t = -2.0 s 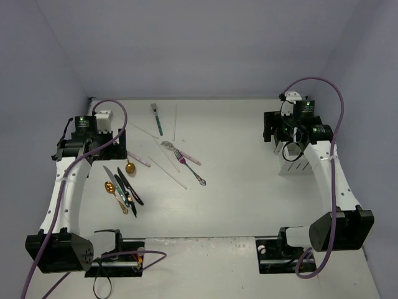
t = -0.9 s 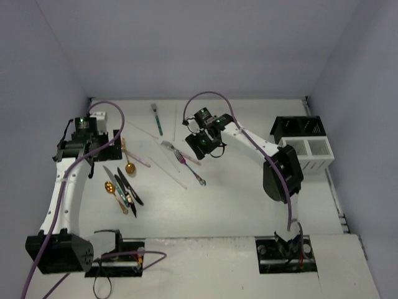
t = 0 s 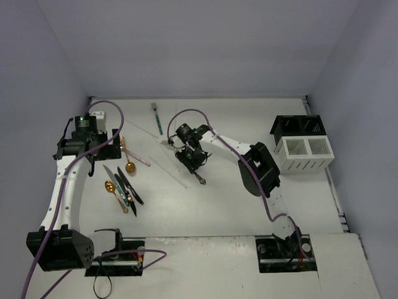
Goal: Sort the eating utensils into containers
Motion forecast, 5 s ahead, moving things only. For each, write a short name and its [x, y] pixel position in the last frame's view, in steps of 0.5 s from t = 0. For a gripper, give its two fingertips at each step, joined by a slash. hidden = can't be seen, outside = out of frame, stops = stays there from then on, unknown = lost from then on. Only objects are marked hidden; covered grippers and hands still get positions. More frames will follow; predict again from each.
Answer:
iridescent purple fork: [190, 168] [190, 168] [191, 168] [185, 154] [253, 80] hidden hidden hidden hidden hidden [312, 115]
robot's left gripper: [91, 157]/[117, 155] [90, 157]/[117, 155] [90, 159]/[116, 156] [88, 158]/[115, 156] [97, 157]/[122, 156] [102, 156]/[126, 155] [105, 155]/[129, 155] [105, 154]/[129, 154] stops
robot's right gripper: [192, 174]/[196, 170] [188, 172]/[192, 168] [188, 169]/[189, 168] [182, 154]/[183, 153] [266, 76]/[268, 76] [310, 97]/[312, 97] [327, 95]/[329, 96] [325, 107]/[327, 107] [319, 107]/[321, 108] [318, 102]/[320, 103] [316, 108]/[318, 108]

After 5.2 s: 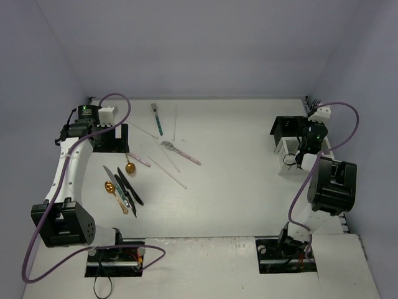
iridescent purple fork: [312, 115] [305, 118] [303, 120] [303, 120] [303, 120] [303, 120] [303, 120] [303, 120] hidden hidden [303, 120]
pink-handled fork: [180, 153] [180, 153] [180, 153] [180, 153] [181, 150] [182, 148] [183, 149] [219, 126] [274, 81] hidden hidden
robot's left gripper: [105, 151]/[129, 151] [105, 151]/[129, 151] [106, 151]/[129, 150] [109, 154]/[132, 153] [110, 153]/[133, 153] [110, 155]/[133, 154] [110, 154]/[133, 154] [109, 154]/[132, 154] [111, 152]/[133, 151] [113, 150]/[136, 148] [116, 148]/[137, 145]
robot's right gripper: [310, 118]/[312, 118] [303, 112]/[320, 114] [258, 92]/[272, 87] [195, 149]/[203, 142] [183, 156]/[191, 148] [179, 152]/[185, 145] [180, 149]/[181, 147] [190, 126]/[192, 124] [283, 81]/[287, 81] [313, 93]/[316, 94] [325, 90]/[328, 90]

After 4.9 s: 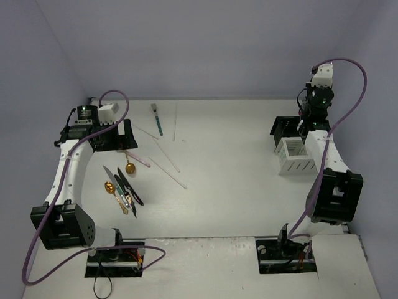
teal-handled fork: [157, 120] [157, 120] [157, 120] [157, 120] [157, 120] [157, 120] [157, 120] [157, 120] [157, 120] [157, 109] [158, 94]
robot's left gripper: [116, 148]/[137, 146] [116, 148]/[137, 146] [115, 149]/[136, 146] [114, 149]/[136, 146] [114, 137]/[137, 137] [138, 130]/[157, 131] [145, 122]/[162, 121] [146, 126]/[160, 124] [154, 131]/[159, 129] [158, 131]/[160, 130] [152, 95]/[154, 95]
robot's right gripper: [323, 87]/[326, 88] [322, 100]/[325, 100] [313, 98]/[316, 98] [306, 106]/[314, 107] [305, 101]/[323, 102] [294, 106]/[310, 106] [288, 113]/[304, 113] [285, 115]/[301, 115] [284, 115]/[299, 115] [277, 114]/[291, 114] [254, 103]/[267, 103]

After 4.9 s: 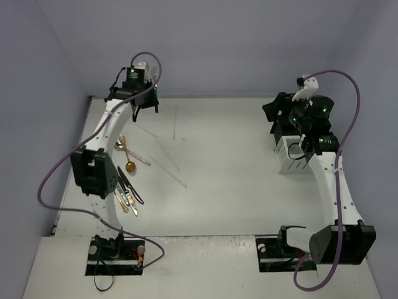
teal-handled fork: [155, 90] [164, 103] [185, 117] [187, 119] [208, 111] [285, 92] [315, 97] [318, 104] [315, 114] [319, 120] hidden
robot's left gripper: [155, 105]/[157, 105] [163, 118]/[165, 118] [179, 131]/[181, 131] [182, 133]/[184, 134] [169, 130]/[189, 137] [144, 124]/[166, 127] [140, 128]/[163, 131] [140, 142]/[161, 144] [141, 140]/[162, 142] [156, 124]/[171, 126] [167, 127]/[176, 128]
robot's right gripper: [264, 108]/[277, 106] [229, 97]/[240, 97] [189, 117]/[198, 116] [188, 110]/[194, 110] [198, 106]/[199, 106] [284, 83]/[286, 83] [319, 96]/[321, 95] [317, 99]/[319, 98] [314, 108]/[316, 108] [310, 100]/[328, 99] [301, 99]/[319, 98]

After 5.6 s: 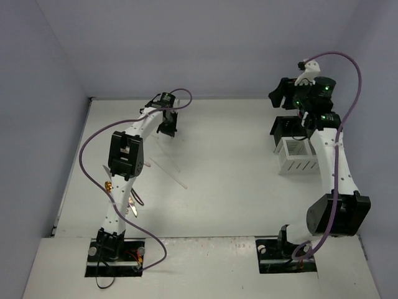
white chopstick: [175, 121] [182, 113] [188, 117] [198, 120] [220, 115] [278, 108] [319, 123] [327, 128] [322, 130] [316, 133] [315, 135]
robot's left gripper: [172, 137]/[173, 137] [177, 124]/[179, 124] [183, 130]/[184, 130] [191, 131]/[192, 131] [180, 135]/[196, 137] [163, 130]/[182, 132] [161, 132]/[180, 134] [162, 132]/[181, 134] [162, 133]/[181, 135] [153, 132]/[173, 133] [128, 120]/[145, 119]
robot's right gripper: [270, 95]/[284, 94] [218, 106]/[233, 108] [190, 107]/[204, 107] [190, 109]/[199, 109] [204, 102]/[205, 102] [301, 90]/[303, 90] [332, 109]/[334, 108] [325, 115]/[327, 115] [320, 113]/[322, 113] [312, 117]/[325, 116] [314, 103]/[335, 101]

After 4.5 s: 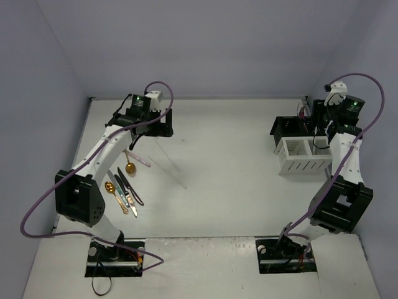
white chopstick: [142, 130] [142, 130] [142, 130] [142, 129] [144, 127] [149, 125] [162, 123] [184, 119] [194, 123] [196, 125] [201, 125]
robot's left gripper: [151, 131]/[171, 132] [127, 121]/[144, 119] [128, 125]/[144, 120] [134, 133]/[148, 127] [141, 131]/[148, 128] [148, 130]/[149, 129] [159, 124]/[160, 123] [189, 121]/[190, 121] [190, 128]/[191, 128] [192, 131]/[193, 132] [188, 133]/[197, 135]
robot's right gripper: [312, 116]/[326, 115] [313, 102]/[335, 100] [299, 105]/[321, 102] [298, 108]/[319, 104] [297, 109]/[318, 105] [293, 109]/[313, 105] [281, 109]/[301, 105] [231, 115]/[250, 109] [204, 112]/[216, 112] [197, 110]/[206, 110] [197, 109]/[198, 109]

